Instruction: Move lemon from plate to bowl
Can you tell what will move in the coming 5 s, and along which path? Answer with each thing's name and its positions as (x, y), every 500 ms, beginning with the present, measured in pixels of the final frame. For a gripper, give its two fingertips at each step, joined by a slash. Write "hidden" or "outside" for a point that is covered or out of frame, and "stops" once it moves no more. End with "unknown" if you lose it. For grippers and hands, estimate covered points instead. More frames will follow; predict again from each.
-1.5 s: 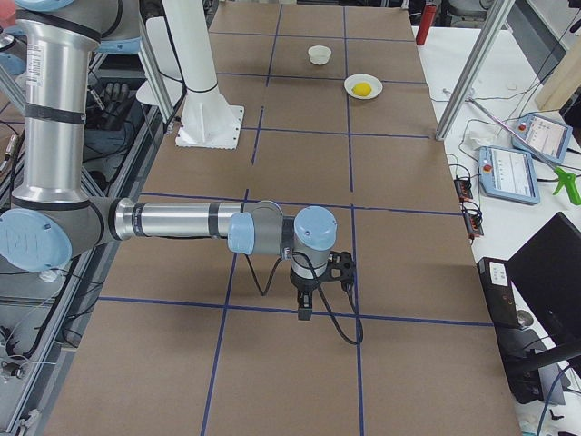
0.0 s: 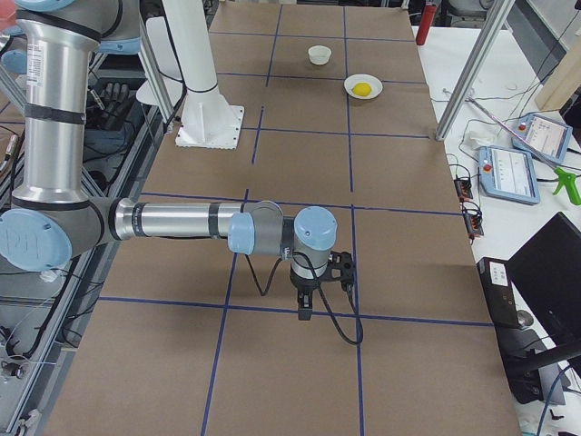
yellow lemon: (361, 89) (361, 89) (361, 89) (361, 89) (361, 89) (362, 88) (365, 87) (360, 77) (347, 58) (335, 39) (326, 46)
right gripper: outside outside (356, 59)/(356, 53) (360, 72)/(359, 66) (363, 85)/(362, 79) (365, 93)/(364, 87) (366, 92)/(365, 86) (360, 82)/(359, 76) (345, 62)/(345, 57) (331, 44)/(331, 38) (324, 49)/(324, 45)

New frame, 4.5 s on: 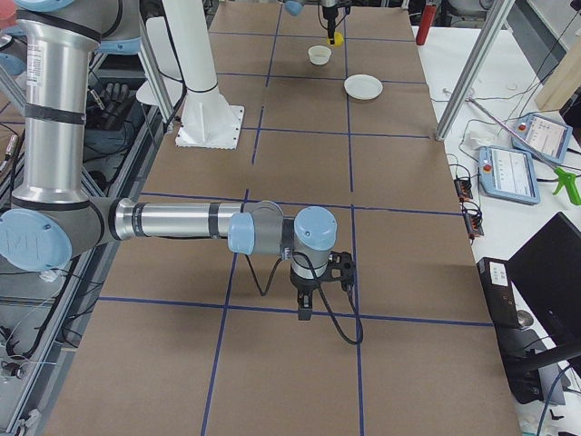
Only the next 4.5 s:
yellow lemon: (335, 39) (327, 46) (321, 51) stops
right gripper: (331, 44)/(331, 38) (325, 49)/(325, 44) (320, 53)/(320, 48) (319, 52)/(319, 47) (323, 33)/(323, 28) (327, 16)/(327, 12) outside outside outside outside

